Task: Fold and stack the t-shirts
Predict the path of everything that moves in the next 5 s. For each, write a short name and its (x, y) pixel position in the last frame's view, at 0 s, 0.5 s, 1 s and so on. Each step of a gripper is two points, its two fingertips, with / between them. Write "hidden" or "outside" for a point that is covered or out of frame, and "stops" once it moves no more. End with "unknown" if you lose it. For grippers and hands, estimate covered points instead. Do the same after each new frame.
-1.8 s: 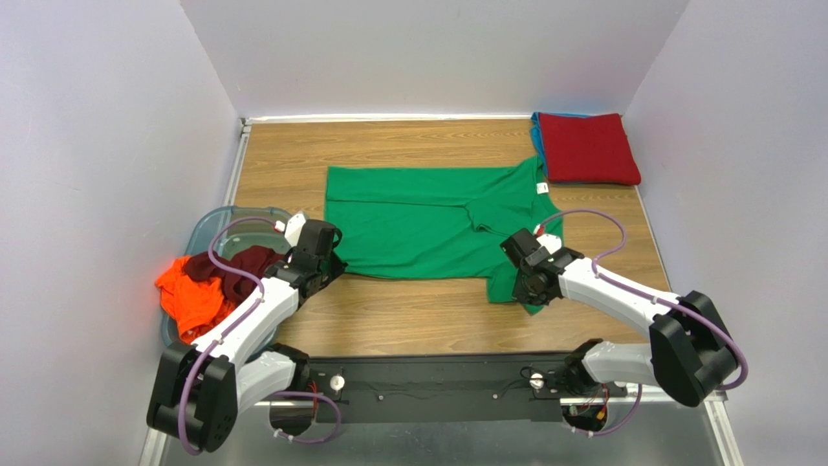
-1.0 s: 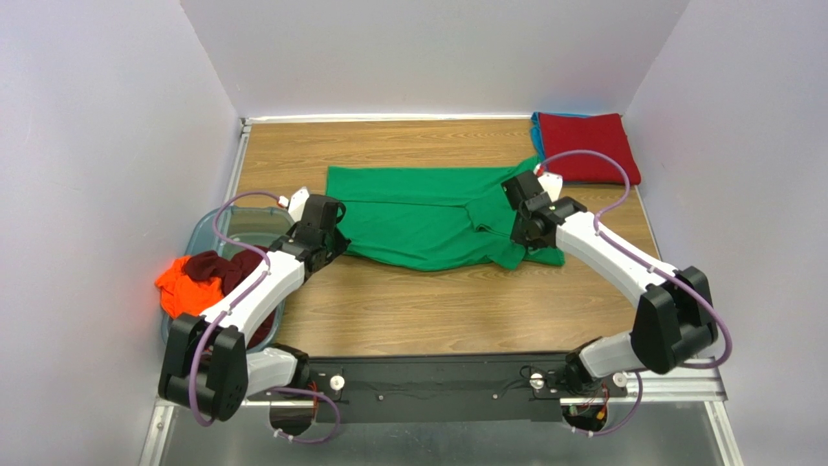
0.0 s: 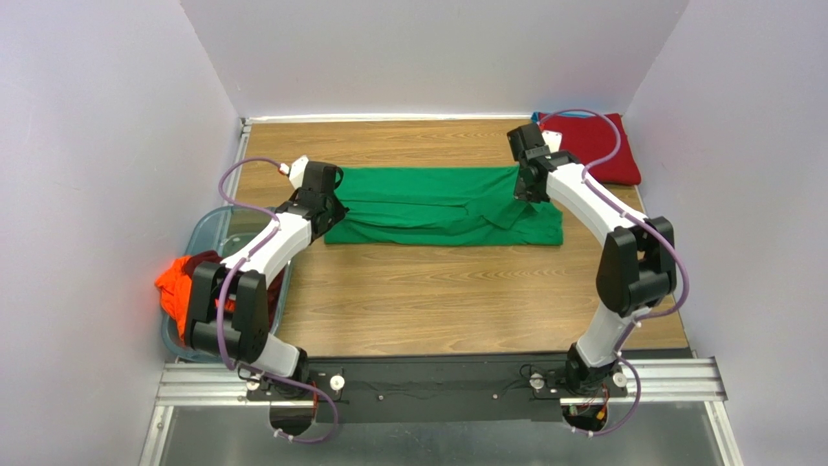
green t-shirt: (444, 206) (444, 205) (444, 205) (444, 205) (444, 205) (444, 205) (444, 205) (444, 203) (438, 198) (430, 218) (426, 231)
left gripper: (345, 207)/(347, 211) (345, 194)/(350, 203) (336, 159)/(360, 194) (322, 166)/(354, 199) (315, 167)/(348, 200) (313, 167)/(347, 201) (327, 160)/(358, 193) (364, 147)/(388, 178) (377, 160)/(398, 193) (400, 203)/(422, 239) (426, 231)/(449, 271)
right gripper: (517, 197)/(521, 199) (512, 191)/(521, 195) (503, 193)/(527, 199) (485, 208)/(512, 215) (479, 207)/(507, 214) (467, 179)/(497, 191) (473, 180)/(503, 193) (487, 203)/(516, 216) (481, 193)/(508, 205) (463, 173)/(490, 183) (439, 158)/(466, 165)

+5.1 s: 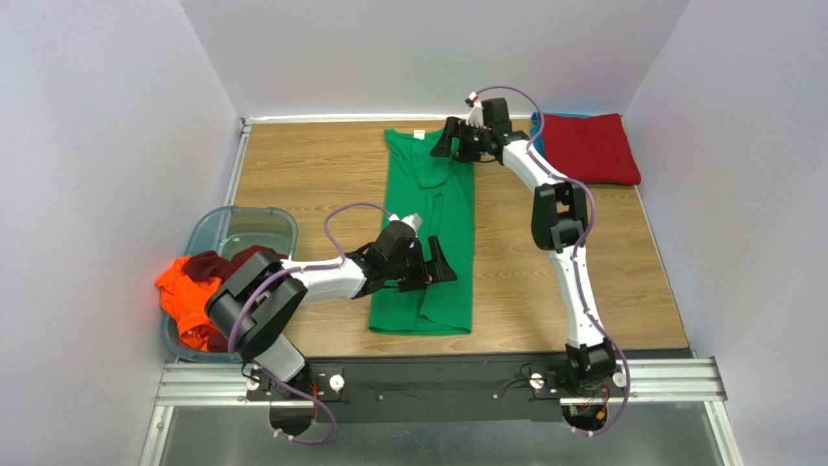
green t-shirt: (426, 233) (428, 233) (428, 233) (428, 233) (428, 233) (428, 235) (427, 238) (426, 238) (426, 237) (424, 218) (426, 203)
left gripper: (432, 237)/(455, 278) (444, 233)/(463, 275) (422, 233)/(443, 273) (377, 272)/(398, 309) (378, 311)/(387, 323) (379, 322)/(384, 331) (379, 327)/(383, 334) (380, 326)/(384, 333) (382, 321)/(385, 327) (388, 270)/(389, 275) (391, 225)/(391, 231)
right gripper: (432, 154)/(459, 160) (429, 156)/(456, 162) (447, 146)/(477, 150) (481, 204)/(510, 212) (481, 234)/(514, 242) (472, 275)/(503, 281) (464, 319)/(486, 320) (470, 333)/(481, 334) (471, 327)/(475, 328) (460, 282)/(464, 284) (468, 239)/(472, 242)

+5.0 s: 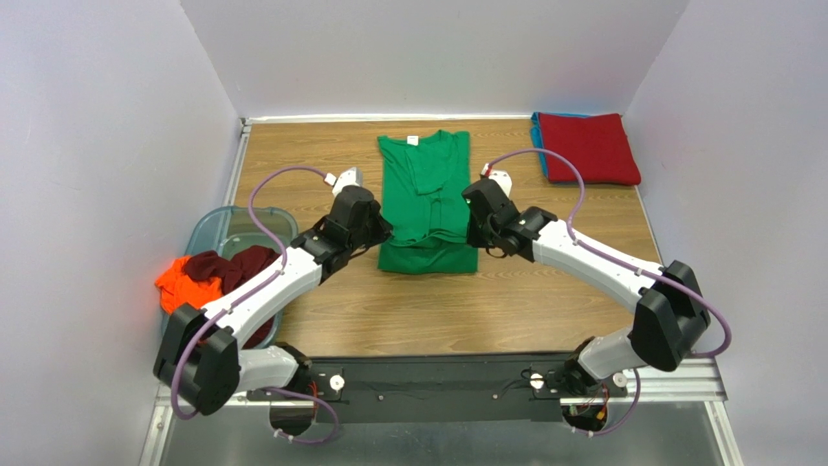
left gripper: (391, 227)/(391, 233) (392, 205)/(392, 211) (392, 197)/(392, 202) (390, 195)/(390, 200) (387, 186)/(391, 201) (363, 169)/(383, 207) (340, 213)/(371, 242) (339, 215)/(371, 242) (347, 216)/(379, 244) (360, 219)/(384, 252) (372, 232)/(386, 255)
right gripper: (468, 241)/(472, 243) (465, 219)/(468, 222) (466, 205)/(469, 208) (464, 203)/(469, 205) (460, 202)/(470, 204) (442, 206)/(466, 207) (418, 219)/(442, 216) (414, 204)/(434, 203) (429, 184)/(448, 185) (463, 216)/(483, 219) (476, 235)/(495, 239)

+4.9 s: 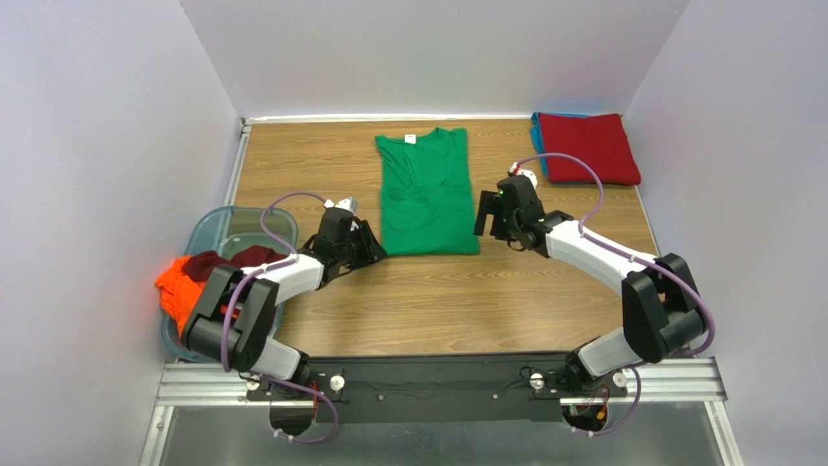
green t-shirt: (427, 194) (427, 194) (427, 194) (427, 194) (425, 204) (418, 222) (414, 236) (411, 238) (413, 234) (413, 226) (413, 219)
left gripper: (370, 229)/(386, 255) (383, 250)/(387, 256) (384, 251)/(387, 256) (384, 251)/(387, 256) (377, 253)/(380, 257) (365, 250)/(366, 253) (356, 250)/(357, 254) (353, 239)/(353, 243) (357, 215)/(357, 220) (359, 199)/(359, 205) (362, 186)/(362, 191)
right gripper: (476, 234)/(495, 238) (474, 239)/(494, 243) (471, 250)/(485, 251) (473, 252)/(480, 253) (470, 260)/(475, 261) (468, 265)/(471, 266) (467, 271)/(471, 272) (464, 250)/(468, 251) (468, 225)/(472, 228) (467, 205)/(471, 208) (466, 191)/(470, 194)

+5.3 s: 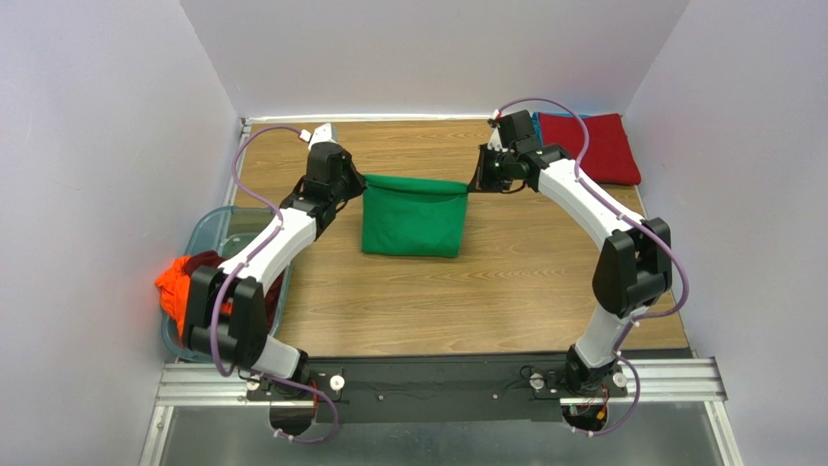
left gripper: (365, 180)/(365, 185) (373, 180)/(373, 185) (371, 179)/(371, 184) (360, 162)/(369, 180) (361, 143)/(383, 179) (376, 163)/(400, 198) (368, 166)/(393, 200) (329, 163)/(364, 188) (292, 188)/(334, 207) (292, 200)/(331, 227) (292, 204)/(331, 230)
right gripper: (467, 189)/(471, 192) (471, 190)/(475, 193) (464, 186)/(475, 188) (458, 182)/(481, 186) (439, 192)/(467, 196) (421, 216)/(446, 220) (429, 214)/(456, 217) (440, 196)/(470, 198) (442, 201)/(469, 202) (438, 210)/(459, 210) (437, 212)/(449, 212)

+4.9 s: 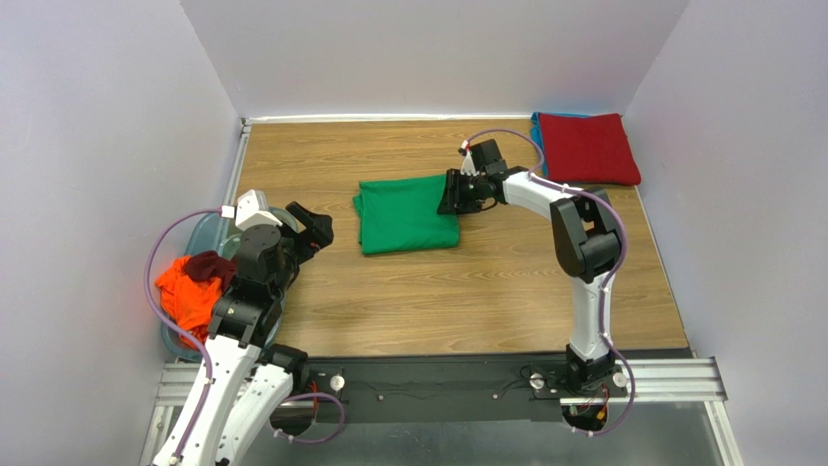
green t-shirt: (409, 215) (403, 215) (399, 216) (454, 192) (508, 165) (542, 147) (556, 132) (561, 129) (564, 126) (569, 124) (571, 133)
right gripper: (437, 212)/(452, 212) (435, 212)/(443, 213) (432, 211)/(437, 214) (478, 191)/(483, 194) (516, 159)/(521, 162) (538, 140)/(544, 143) (545, 129)/(550, 132) (546, 124)/(552, 126) (550, 122)/(555, 124) (555, 119)/(560, 122) (559, 126)/(564, 128)

